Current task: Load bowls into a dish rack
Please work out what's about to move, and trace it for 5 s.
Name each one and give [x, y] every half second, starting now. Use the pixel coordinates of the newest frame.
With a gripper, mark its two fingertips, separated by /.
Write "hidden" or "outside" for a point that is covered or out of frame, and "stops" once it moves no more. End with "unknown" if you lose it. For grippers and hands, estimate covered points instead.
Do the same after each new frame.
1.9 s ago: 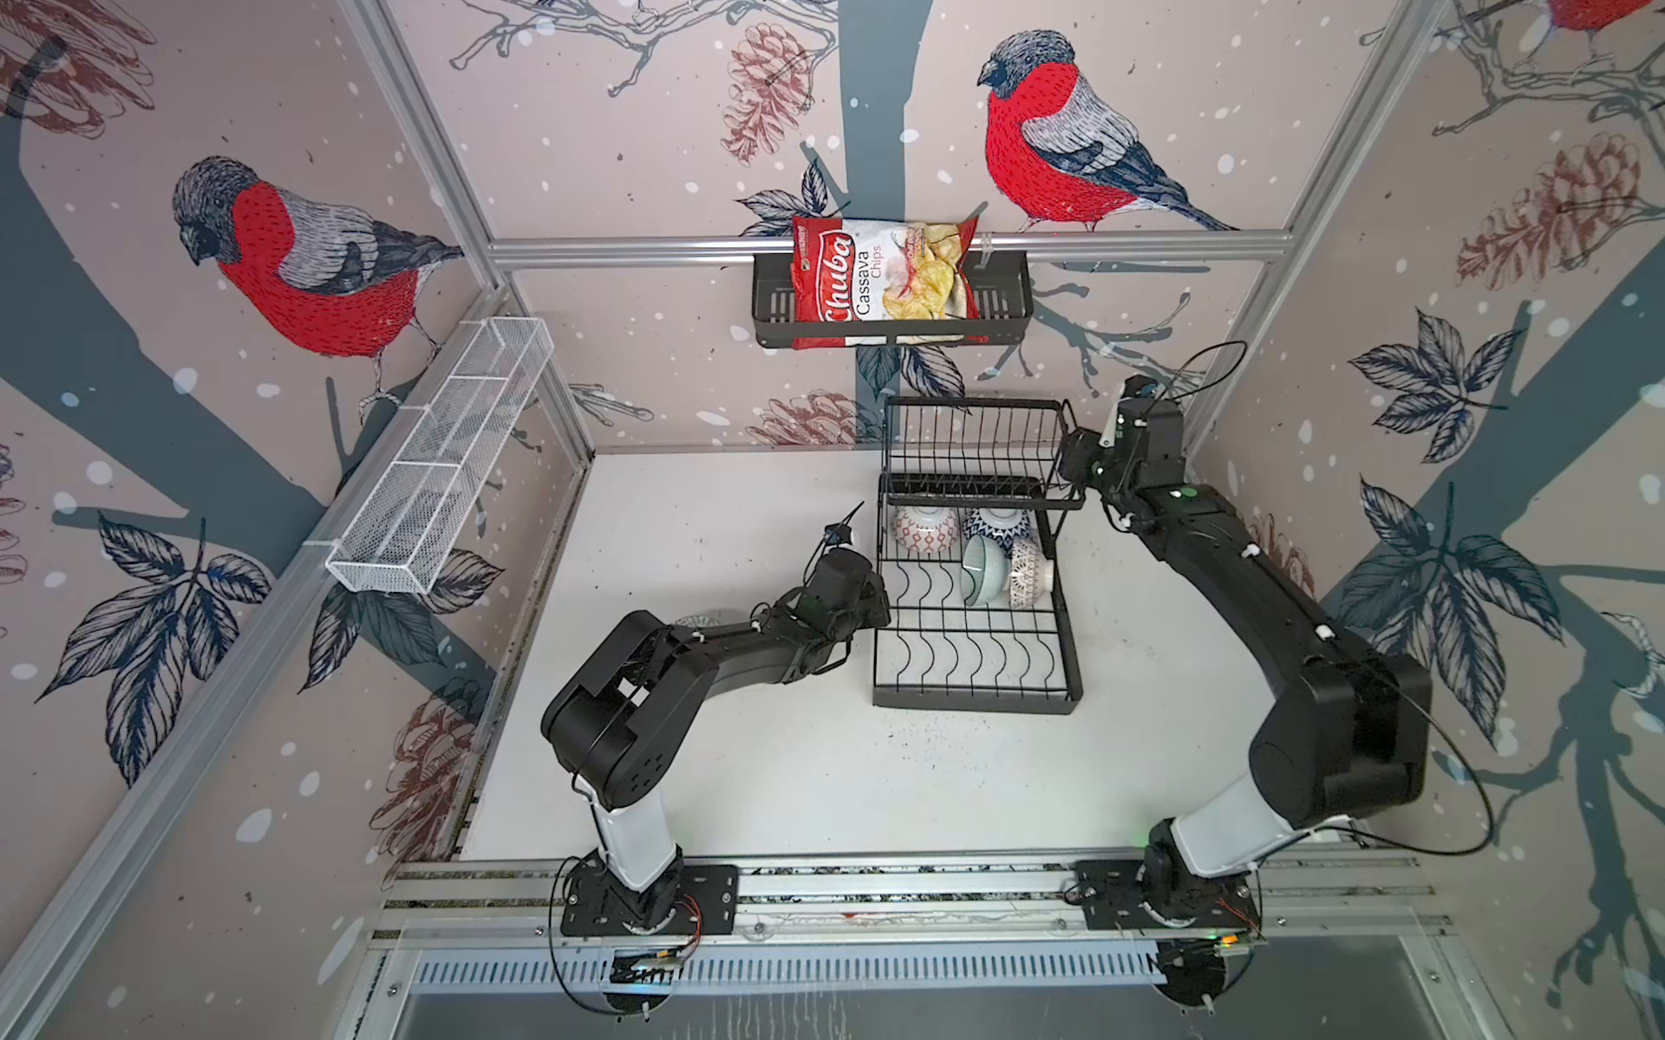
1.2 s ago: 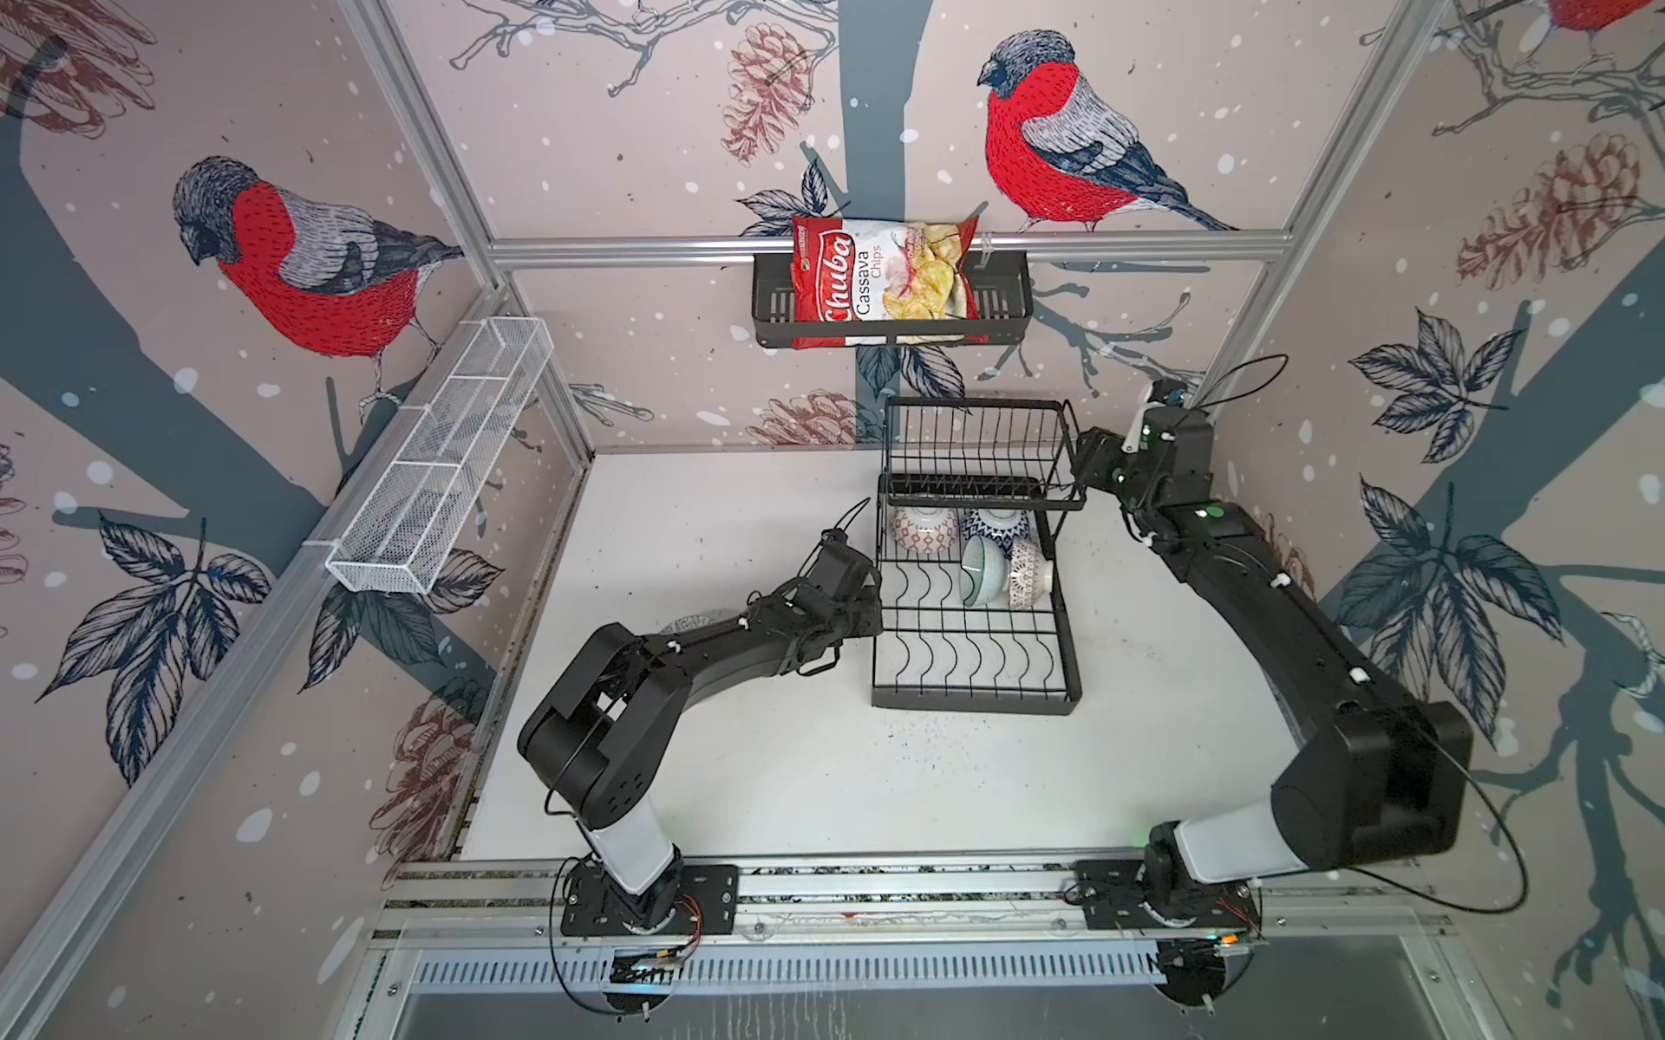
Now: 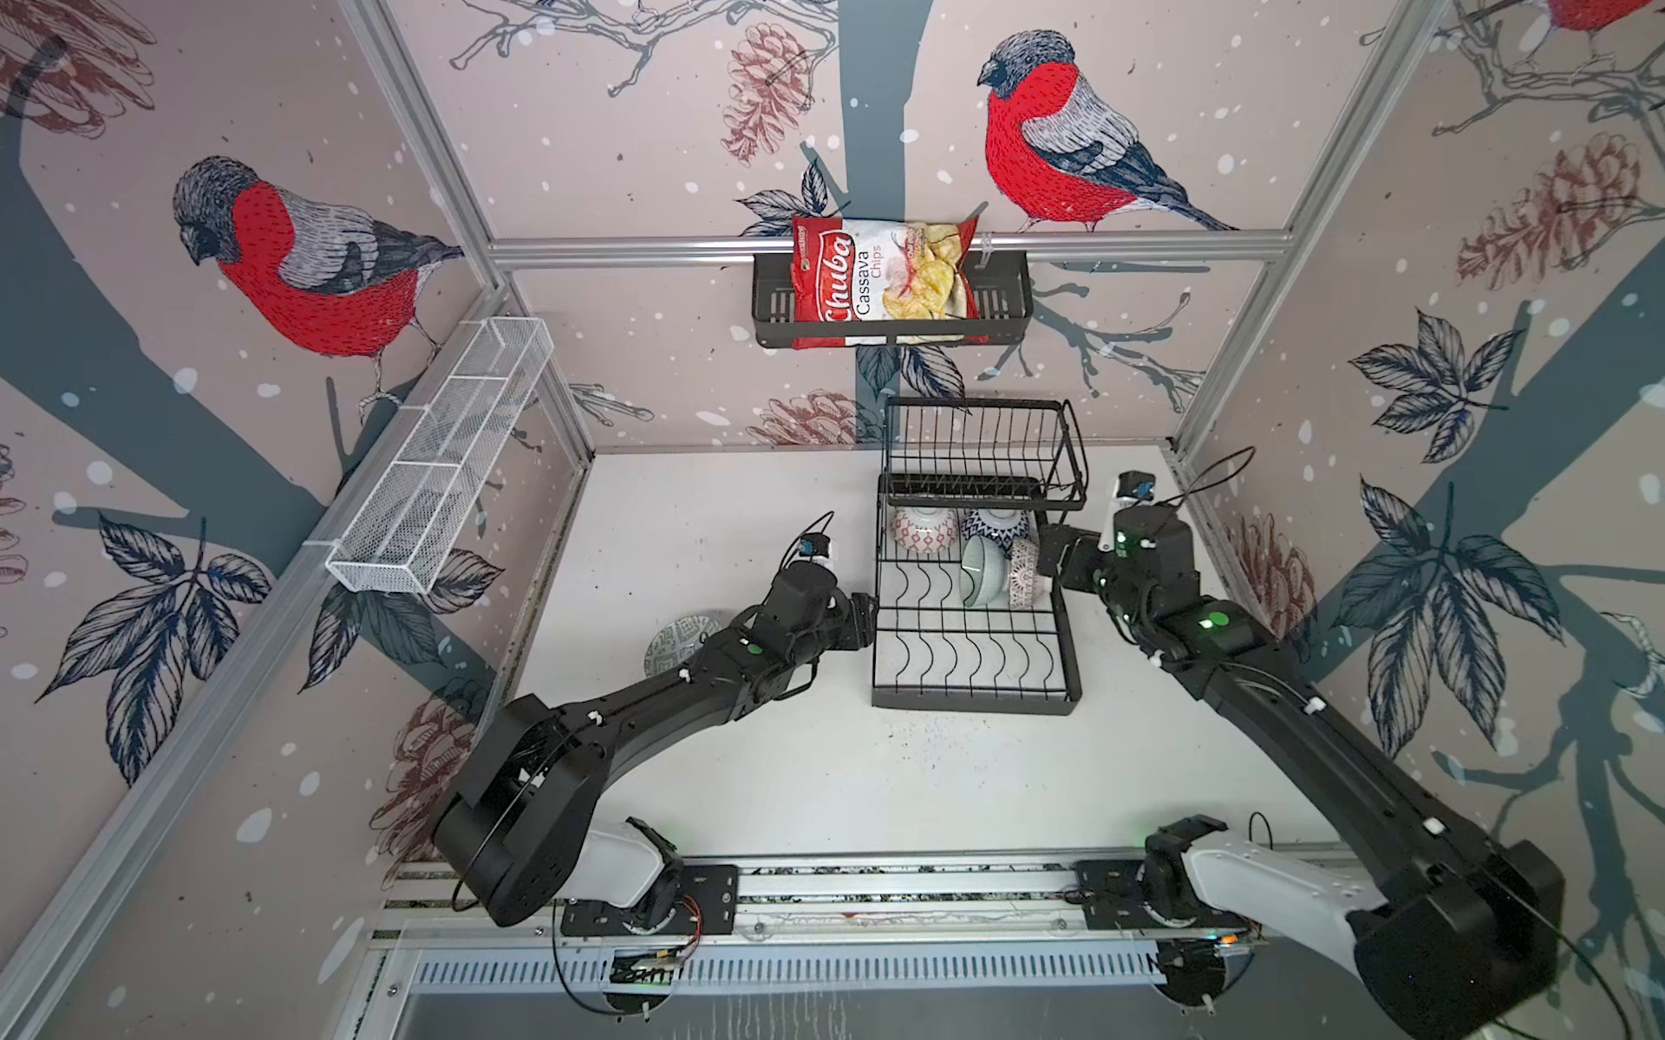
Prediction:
robot's left gripper: [839, 604]/[877, 603] [836, 600]/[875, 600] [797, 605]/[842, 601] [729, 632]/[794, 618] [694, 652]/[750, 637] [695, 653]/[737, 644] [697, 661]/[732, 654] [708, 658]/[726, 654] [716, 646]/[725, 644] stops
robot's right gripper: [1043, 530]/[1110, 543] [1004, 578]/[1071, 586] [956, 581]/[1021, 582] [916, 587]/[980, 581] [907, 591]/[968, 582] stops

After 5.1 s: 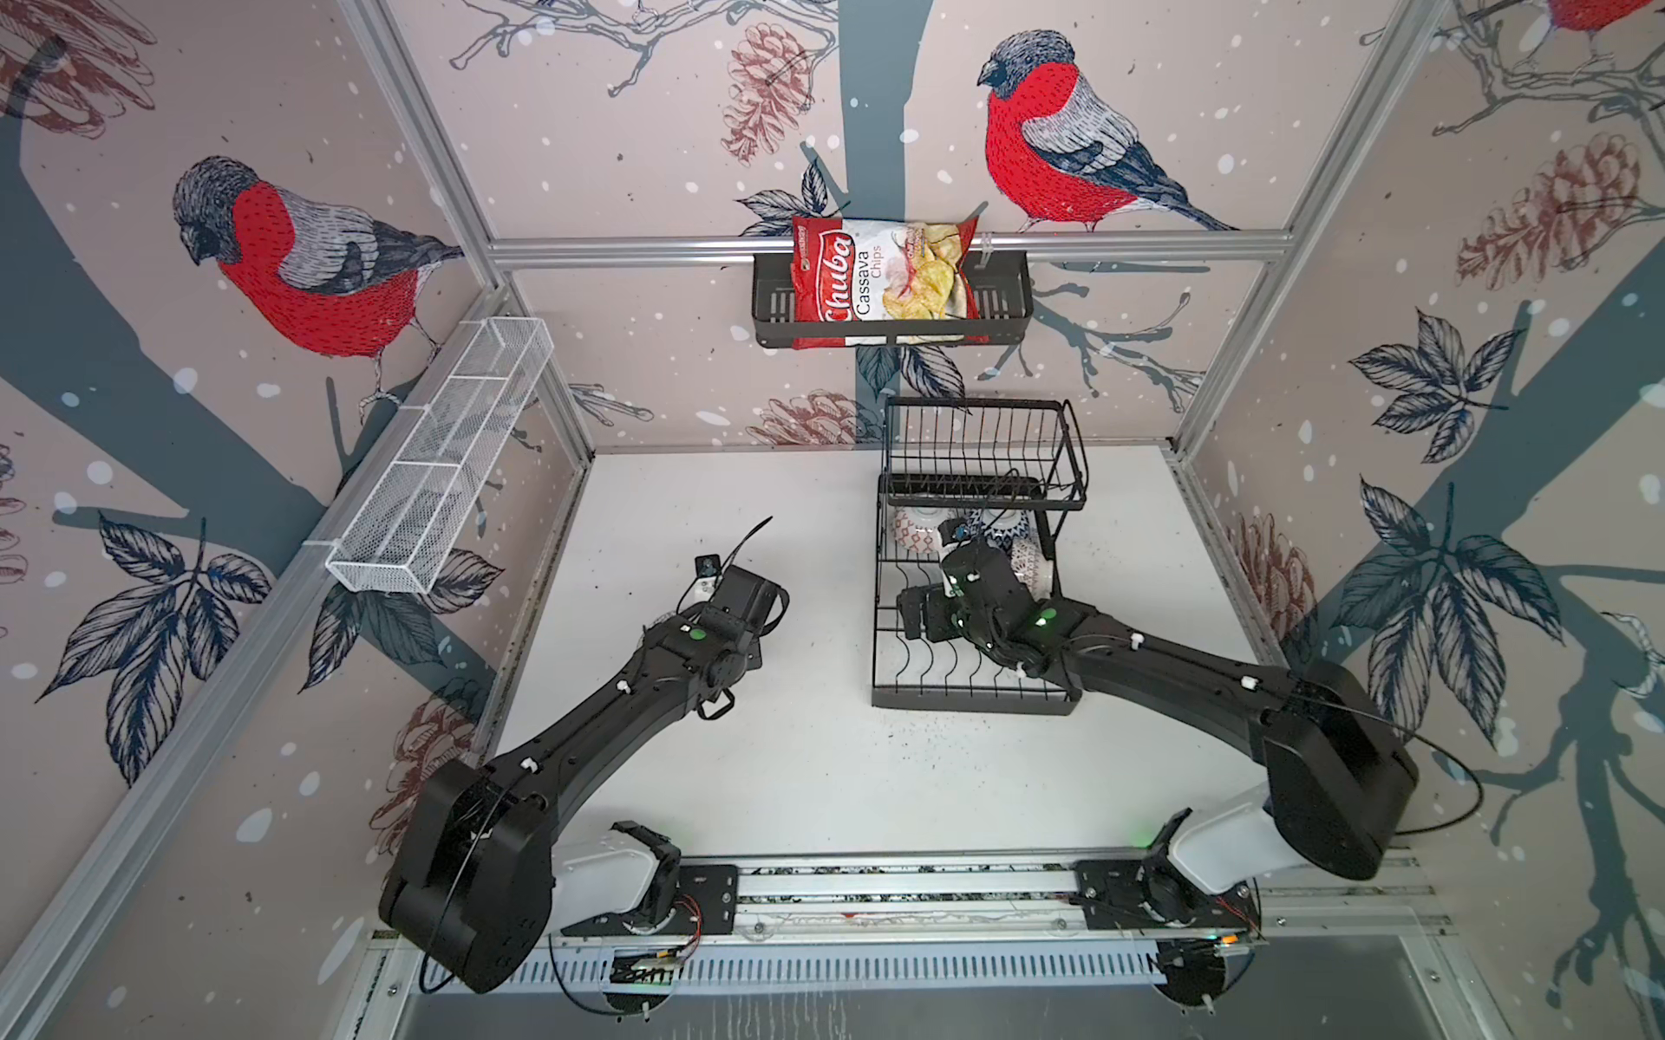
grey patterned bowl: [692, 642] hidden [754, 580] [799, 578] [846, 580] [871, 582] [874, 582] [877, 580] [877, 580] [887, 581] [898, 582]
robot's left gripper: [715, 640]/[718, 639] [731, 614]/[734, 614] [776, 586]/[779, 586] [827, 576]/[830, 575] [858, 575]/[861, 574] [872, 576]/[874, 576] [879, 572]/[882, 572] [883, 570]/[886, 569] [884, 571]/[887, 571] [898, 574]/[901, 574] [897, 573]/[904, 573]
robot's right gripper: [898, 601]/[958, 589] [899, 605]/[958, 593] [896, 612]/[951, 595] [868, 632]/[917, 607] [853, 629]/[902, 602] [848, 617]/[898, 594] [848, 608]/[895, 589] [853, 603]/[892, 587] [857, 604]/[892, 590] [873, 607]/[911, 594] [878, 608]/[917, 596]

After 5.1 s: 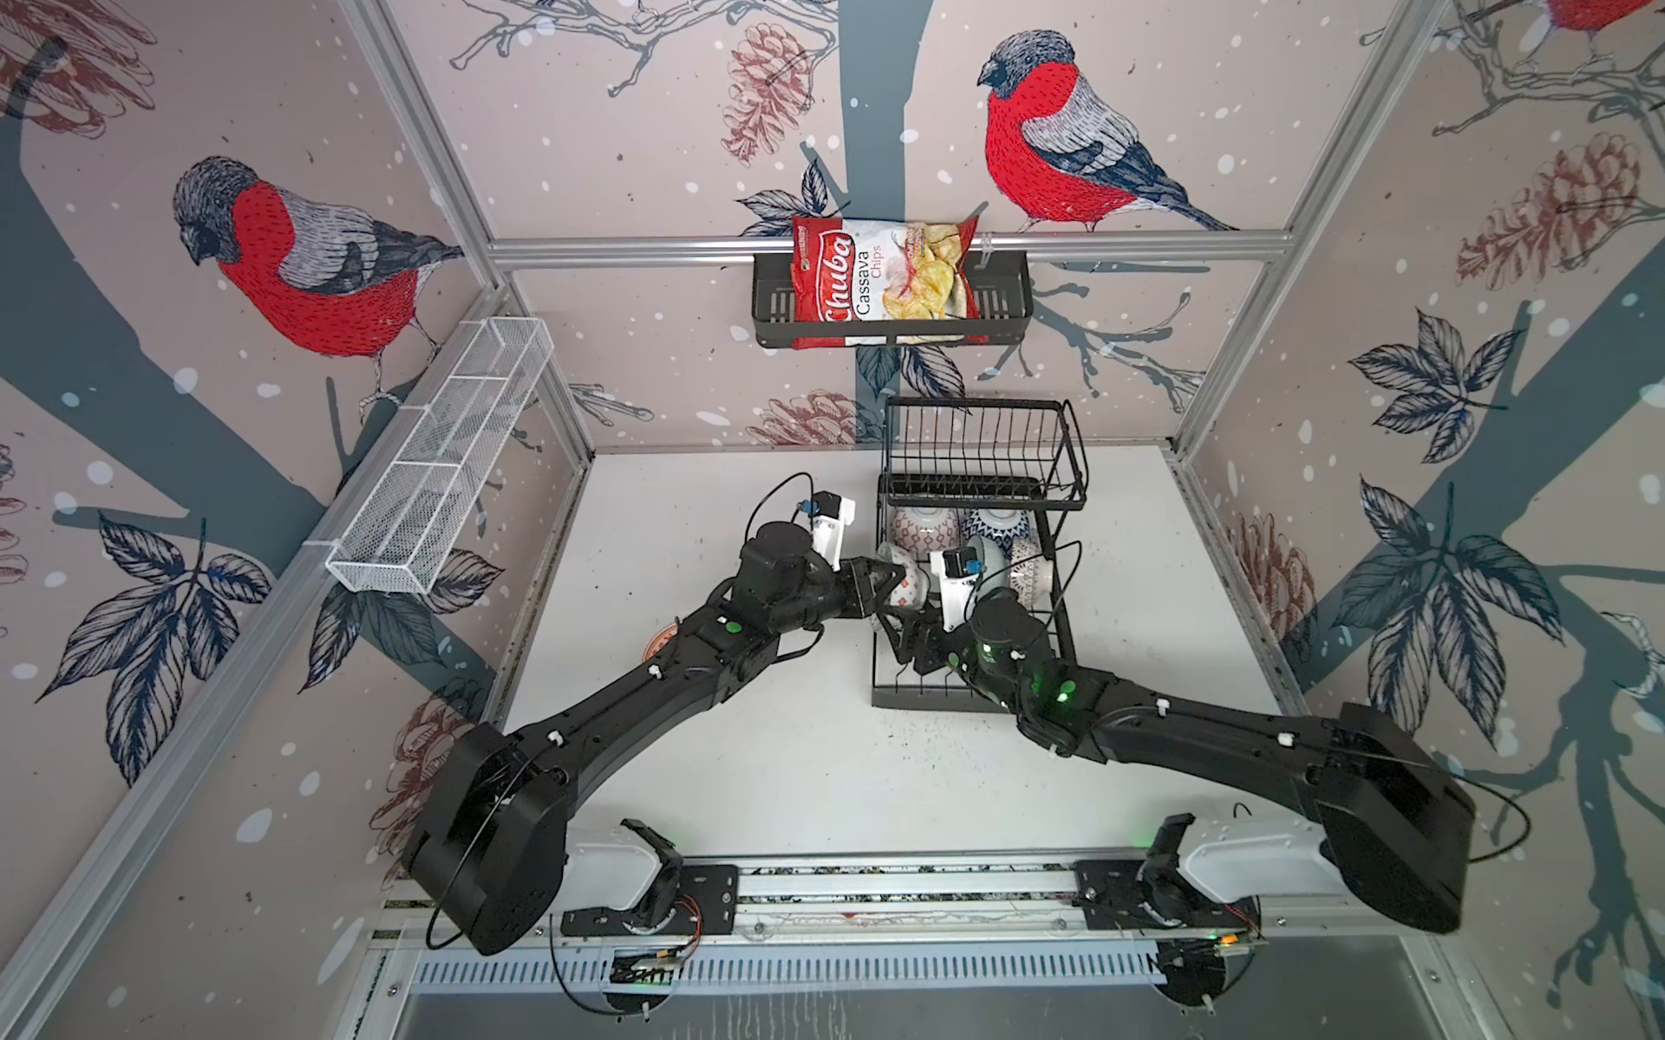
grey patterned bowl: [900, 582] [912, 581] [925, 578] [940, 571] stops
robot's left gripper: [894, 572]/[904, 571] [891, 569]/[909, 568] [877, 553]/[907, 552] [863, 562]/[893, 561] [849, 564]/[879, 562] [839, 567]/[869, 564] stops
robot's right gripper: [879, 609]/[917, 597] [883, 608]/[921, 597] [898, 602]/[938, 594] [918, 597]/[960, 592] [919, 588]/[962, 581] stops

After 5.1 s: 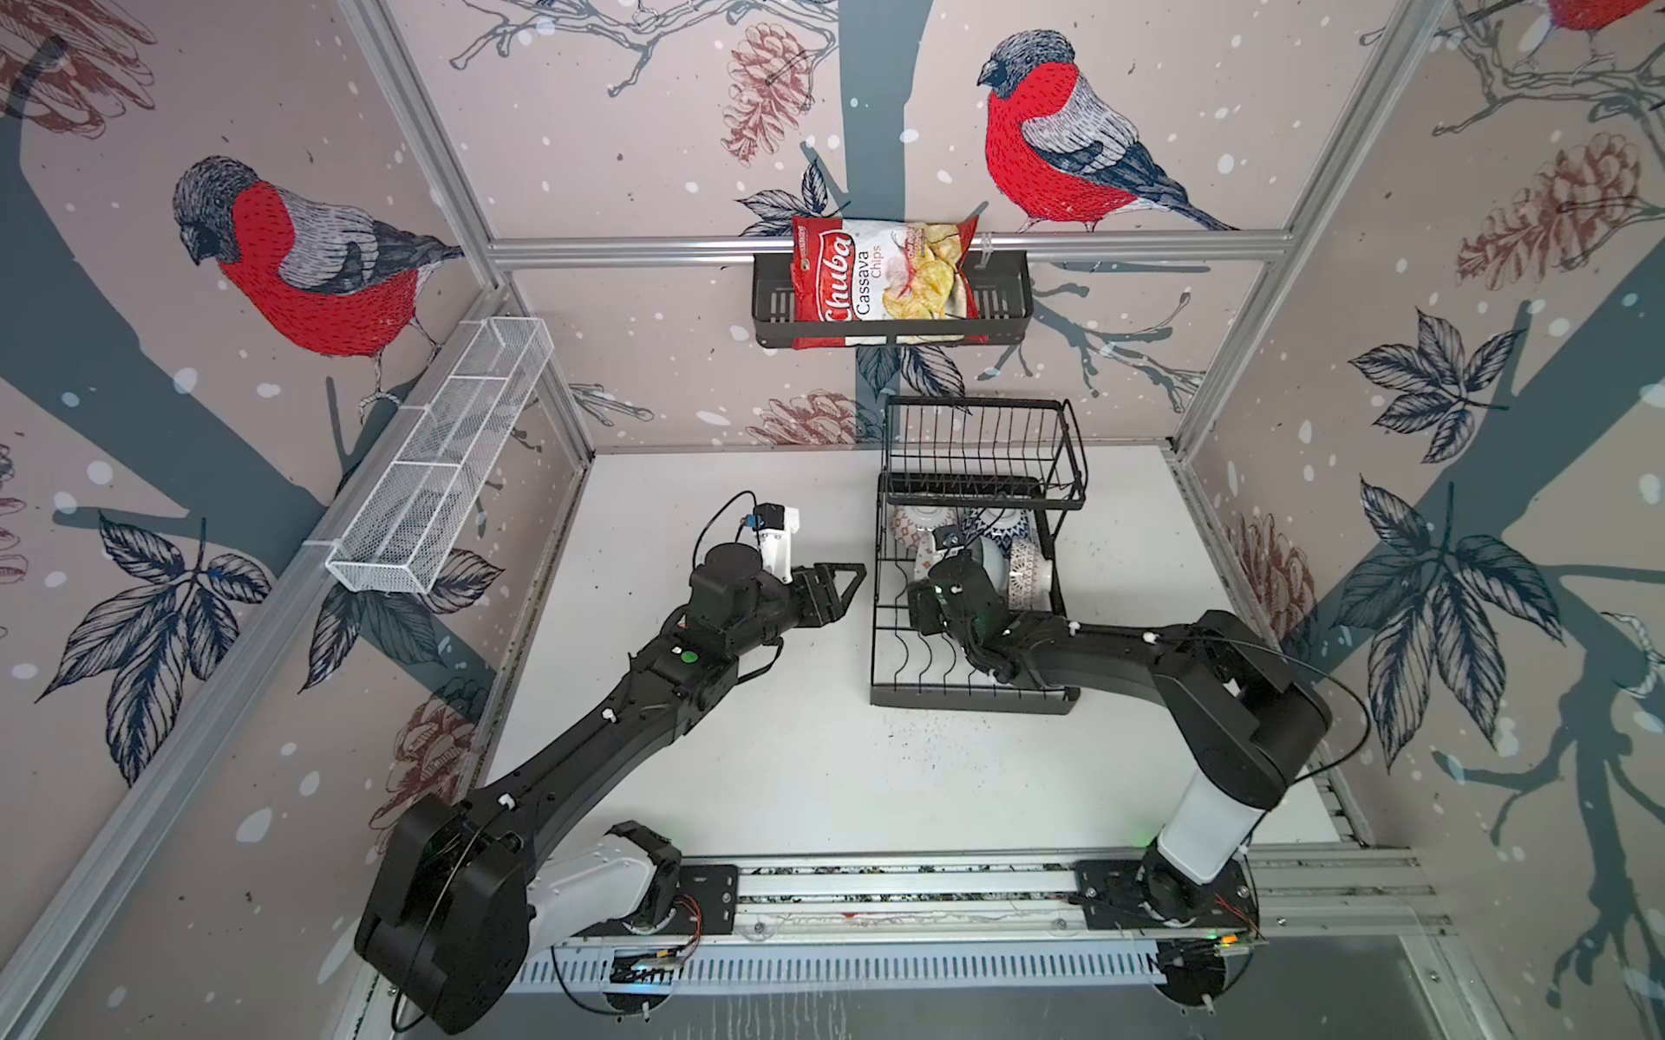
robot's left gripper: [834, 572]/[864, 570] [834, 571]/[863, 569] [833, 571]/[863, 569] [833, 571]/[863, 569] [831, 571]/[861, 568] [791, 580]/[838, 574] [744, 605]/[798, 594] [718, 628]/[771, 618] [703, 653]/[737, 645] [710, 664]/[726, 661] [720, 650]/[723, 650]
robot's right gripper: [908, 589]/[951, 581] [906, 600]/[954, 589] [905, 596]/[958, 585] [907, 585]/[963, 575] [909, 577]/[965, 567] [915, 581]/[976, 570] [927, 582]/[988, 574] [949, 595]/[1011, 587] stops

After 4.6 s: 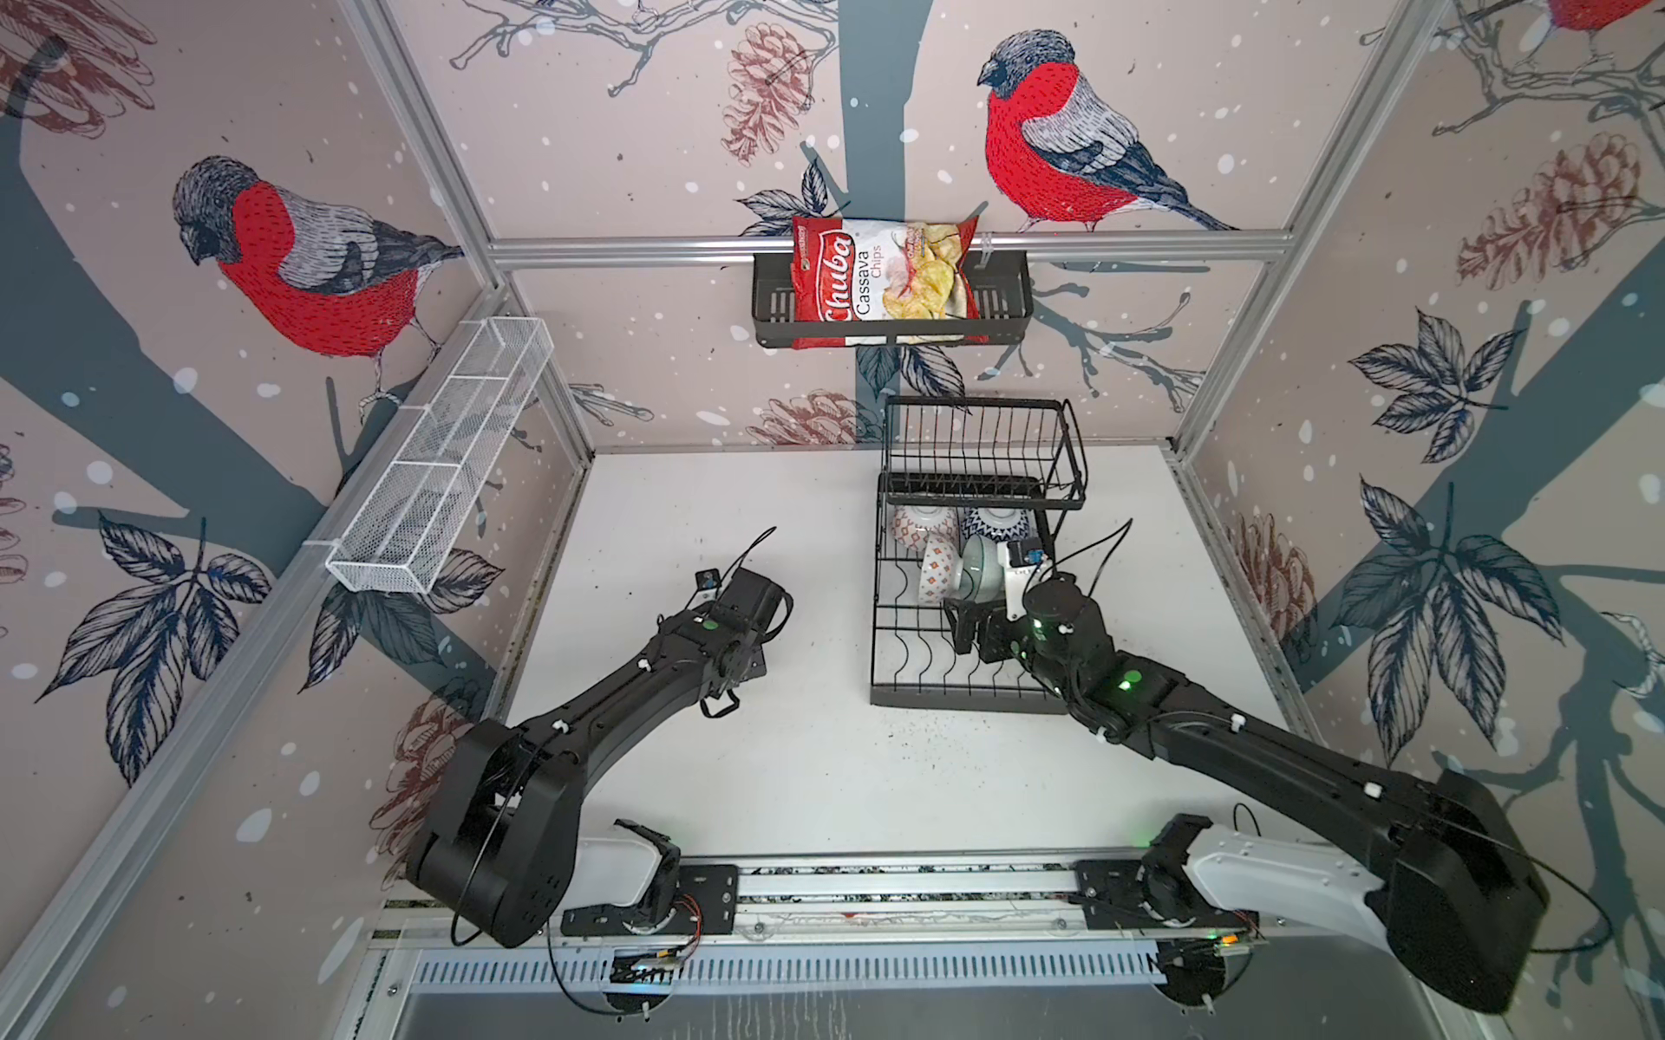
orange patterned bowl: [692, 653] [693, 647] [695, 642] hidden hidden hidden [822, 582] [838, 581] [851, 580] stops
robot's left gripper: [715, 661]/[726, 658] [720, 649]/[723, 648] [732, 641]/[734, 640] [734, 623]/[737, 623] [749, 600]/[752, 599] [794, 580]/[796, 579] [835, 576]/[838, 575] [854, 571]/[857, 570] [860, 573]/[862, 572] stops
robot's right gripper: [946, 602]/[1007, 592] [942, 606]/[1003, 596] [940, 604]/[999, 594] [914, 610]/[971, 592] [865, 629]/[916, 603] [847, 639]/[895, 609] [833, 632]/[878, 603] [829, 621]/[873, 597] [828, 611]/[869, 591] stops

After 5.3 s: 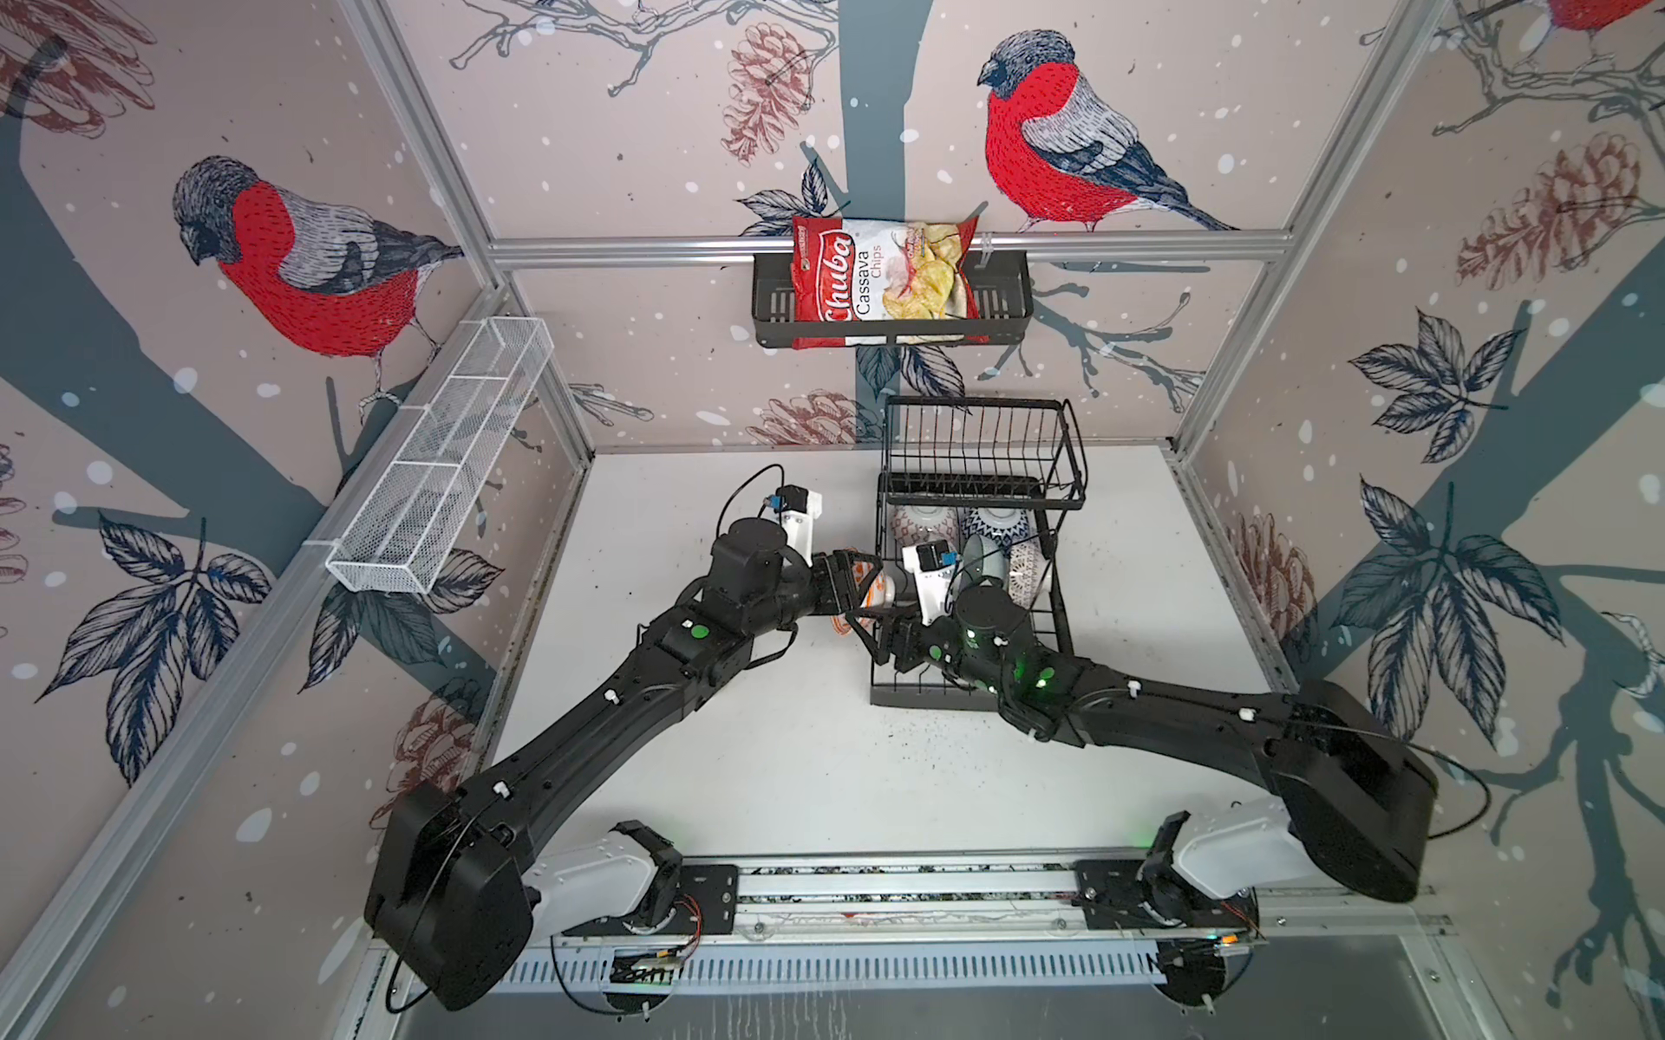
orange patterned bowl: [861, 588] [898, 580] [970, 585] [1015, 595] [1021, 608] [1017, 619] [1016, 622] [1009, 624] [1005, 626] [1006, 632] [1009, 640]
robot's left gripper: [851, 565]/[881, 562] [841, 555]/[878, 554] [836, 560]/[873, 559] [827, 558]/[862, 556] [831, 549]/[865, 547] [830, 548]/[864, 547] stops
robot's right gripper: [848, 614]/[881, 600] [884, 602]/[919, 592] [952, 607]/[992, 603] [988, 621]/[1032, 620] [998, 643]/[1044, 642] [993, 651]/[1038, 648] [996, 650]/[1041, 647] [983, 650]/[1028, 646] [977, 651]/[1035, 645] [981, 636]/[1044, 632] [984, 604]/[1050, 603]

